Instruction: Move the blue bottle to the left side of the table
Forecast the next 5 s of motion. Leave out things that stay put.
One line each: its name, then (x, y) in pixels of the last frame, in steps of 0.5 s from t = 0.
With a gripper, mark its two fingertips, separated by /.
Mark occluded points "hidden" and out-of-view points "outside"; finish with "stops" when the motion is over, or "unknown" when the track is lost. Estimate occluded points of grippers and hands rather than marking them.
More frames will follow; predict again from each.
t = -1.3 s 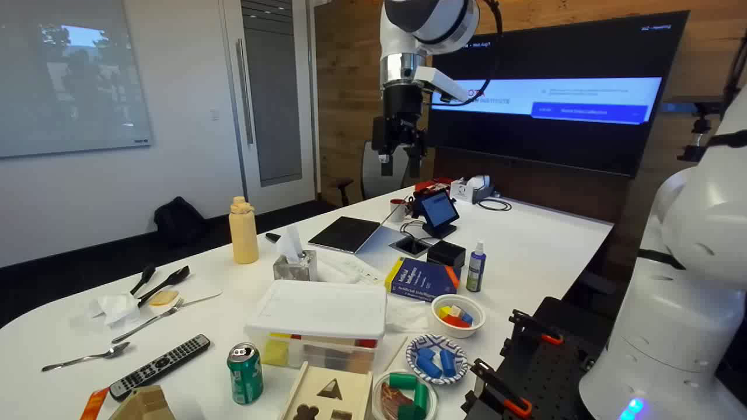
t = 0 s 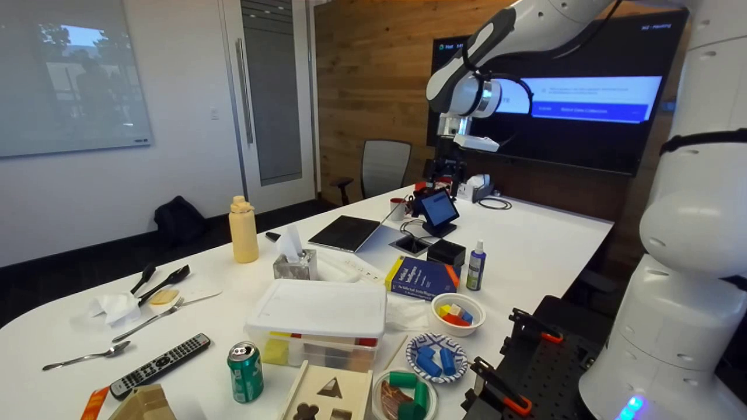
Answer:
blue spray bottle: (476, 268) (476, 268) (476, 268) (476, 268) (476, 268) (476, 268) (476, 268) (469, 267) (456, 248) (430, 233) (399, 238)
gripper: (452, 197)/(431, 197) (466, 215)/(444, 215) (490, 230)/(465, 229) (498, 243)/(472, 241) (494, 250)/(469, 247) (490, 254)/(469, 252) (486, 255)/(471, 254) (479, 255)/(465, 254) (465, 233)/(450, 234) (436, 212)/(421, 215) (405, 210)/(390, 215)

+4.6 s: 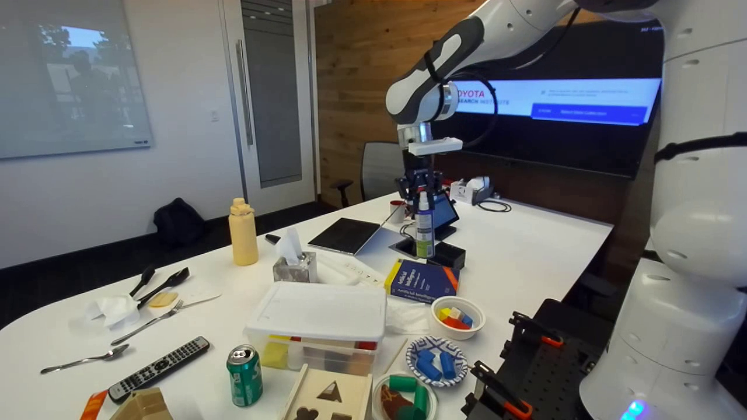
blue spray bottle: (425, 230) (393, 240) (363, 267) (333, 296) (303, 322) (291, 326) (278, 327) (274, 329) (270, 342) (275, 357) (282, 364)
gripper: (430, 208)/(415, 212) (398, 215)/(383, 220) (363, 241)/(348, 248) (338, 266)/(322, 276) (305, 294)/(288, 307) (287, 294)/(270, 306) (277, 294)/(260, 306) (277, 298)/(259, 309) (273, 312)/(256, 324) (280, 326)/(264, 338) (296, 330)/(274, 350)

